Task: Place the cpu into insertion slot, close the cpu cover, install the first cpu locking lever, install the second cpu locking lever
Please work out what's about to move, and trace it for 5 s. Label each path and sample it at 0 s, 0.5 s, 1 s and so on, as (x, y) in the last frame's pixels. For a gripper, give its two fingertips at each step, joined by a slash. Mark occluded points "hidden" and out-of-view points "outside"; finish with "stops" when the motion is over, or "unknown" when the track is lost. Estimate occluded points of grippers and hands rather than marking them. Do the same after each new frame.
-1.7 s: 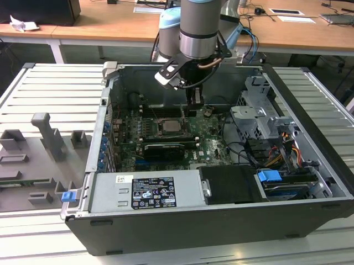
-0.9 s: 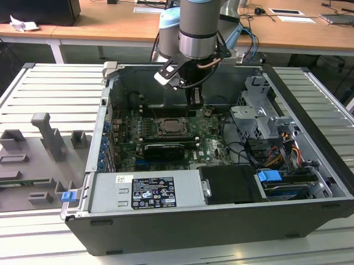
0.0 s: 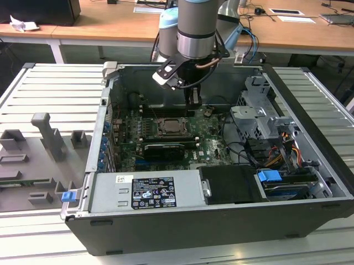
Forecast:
gripper: (190, 118)/(190, 118) (188, 118)/(188, 118) (186, 118)/(186, 118) (185, 118)/(185, 118) (183, 118)/(183, 118) stops

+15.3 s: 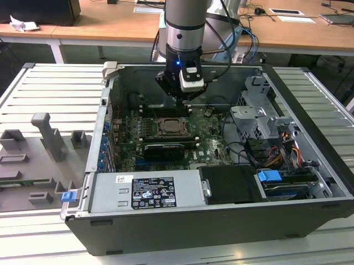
gripper: (180, 111)/(180, 111) (179, 111)/(179, 111) (179, 111)/(179, 111) (178, 111)/(178, 111) (177, 111)/(176, 111) (176, 111)/(176, 111) (173, 111)/(172, 111) (163, 111)/(163, 111) (155, 112)/(155, 112) (147, 112)/(146, 112) (144, 110)/(143, 110)

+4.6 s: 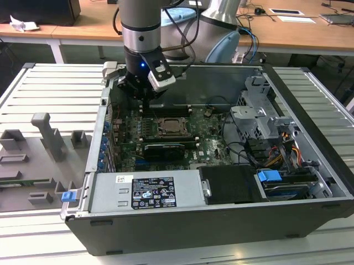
metal CPU locking lever: (154, 113) (154, 113) (154, 113) (154, 113) (155, 112) (156, 112) (160, 112) (168, 113) stops
gripper: (146, 112)/(145, 112) (143, 109)/(143, 109) (143, 108)/(143, 108) (144, 107)/(144, 107) (146, 107)/(146, 108) (149, 108)/(149, 108) (158, 108)/(157, 108) (164, 107)/(164, 107) stops

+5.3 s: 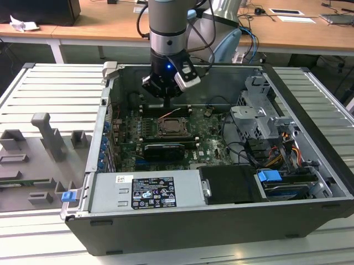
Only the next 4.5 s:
gripper: (167, 109)/(167, 109) (167, 109)/(167, 109) (167, 109)/(167, 109) (167, 109)/(167, 109) (169, 110)/(169, 110) (170, 111)/(170, 111) (171, 111)/(171, 111) (173, 111)/(172, 111) (175, 112)/(175, 112) (176, 114)/(176, 114)

